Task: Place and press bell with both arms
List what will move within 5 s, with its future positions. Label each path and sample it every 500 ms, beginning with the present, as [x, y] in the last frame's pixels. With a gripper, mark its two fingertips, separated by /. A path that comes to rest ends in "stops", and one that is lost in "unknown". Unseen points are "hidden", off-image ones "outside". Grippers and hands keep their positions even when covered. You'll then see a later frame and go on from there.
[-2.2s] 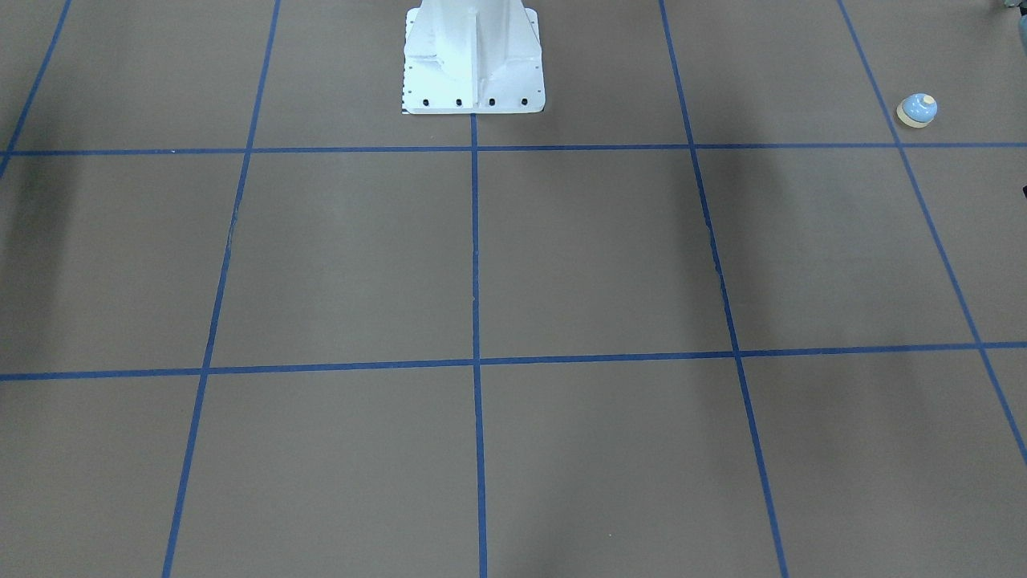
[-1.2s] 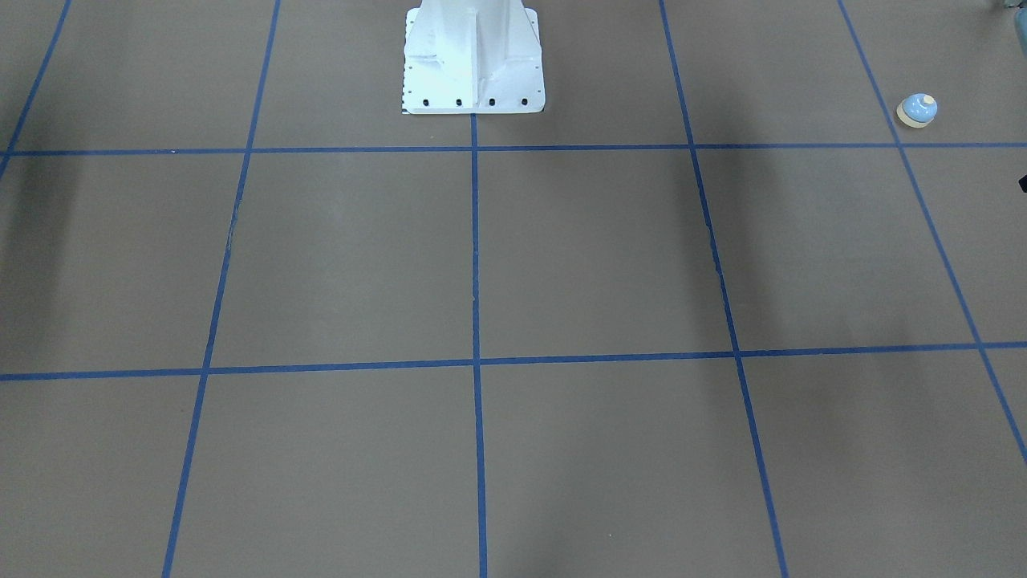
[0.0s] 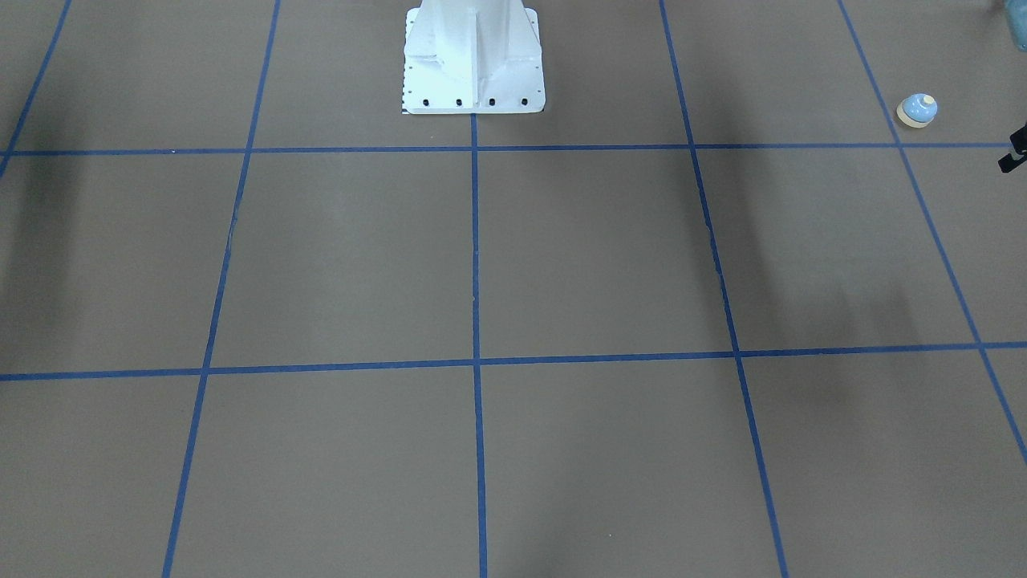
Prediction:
robot's left gripper: outside/[1002, 168] [1001, 155]/[950, 152] [973, 135]/[925, 128] [950, 142]/[905, 130] [949, 137]/[905, 124] [943, 120]/[898, 114] [945, 110]/[901, 106] [940, 113]/[896, 109] [938, 114]/[894, 110] [934, 114]/[895, 110] [914, 111]/[884, 107]

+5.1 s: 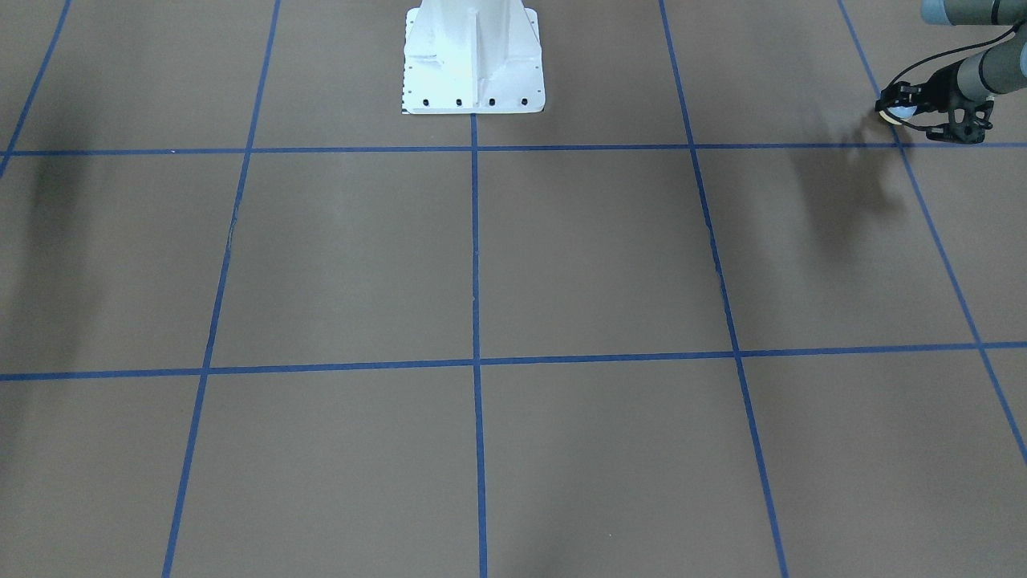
small blue bell: [899, 108] [848, 125] [737, 159] [594, 201] [520, 223] hidden hidden hidden hidden hidden hidden
robot's left gripper: [907, 111]/[877, 106] [859, 121]/[829, 115] [762, 164]/[726, 162] [596, 202]/[558, 204] [511, 233]/[472, 236] [494, 242]/[456, 245] [496, 244]/[458, 247] [496, 244]/[458, 247] [494, 242]/[456, 245] [495, 241]/[453, 244] [501, 247]/[448, 252]

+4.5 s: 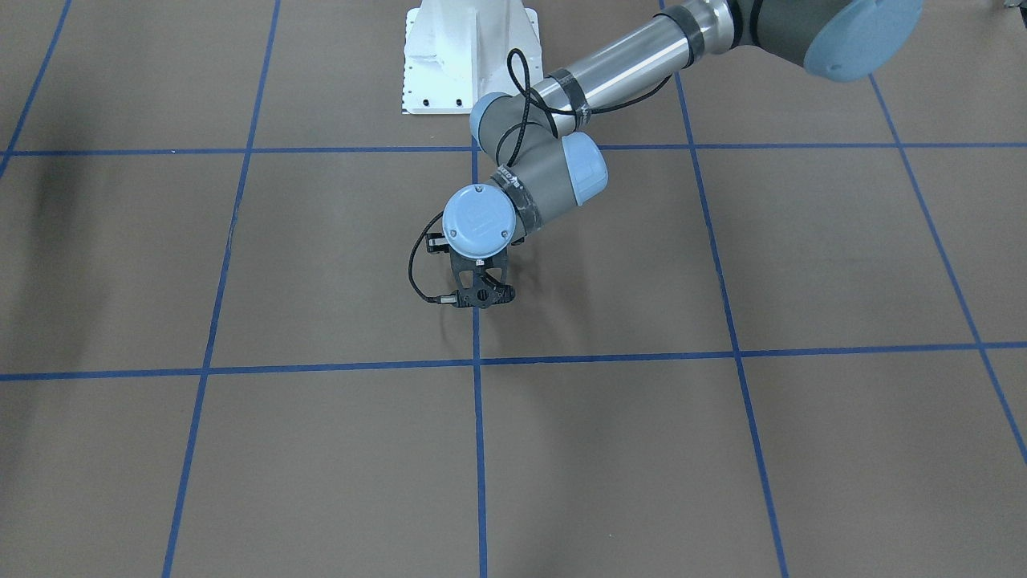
robot's left gripper: [494, 241]/[454, 244] [500, 246]/[447, 250] [553, 247]/[496, 252] [668, 229]/[612, 226] [748, 217]/[692, 211] [756, 217]/[699, 211] [755, 214]/[699, 208] [756, 211]/[699, 204] [755, 210]/[698, 203] [764, 212]/[707, 205] [839, 213]/[781, 200]
robot's right gripper: outside outside [114, 261]/[46, 276] [327, 250]/[269, 254] [442, 233]/[419, 233] [467, 233]/[467, 233] [472, 237]/[472, 237] [476, 244]/[476, 244] [463, 233]/[463, 233] [318, 232]/[318, 232] [74, 263]/[74, 263]

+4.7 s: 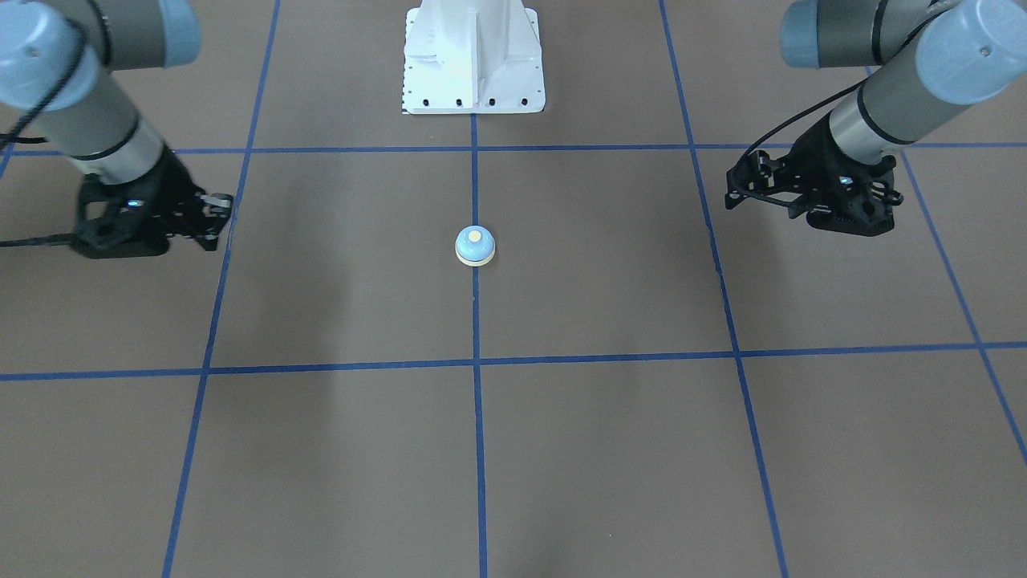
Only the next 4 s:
robot's left gripper: [785, 213]/[728, 204] [901, 210]/[842, 195] outside/[984, 182] outside outside outside outside stops
robot's right gripper: [217, 246]/[217, 246] outside outside outside outside stops

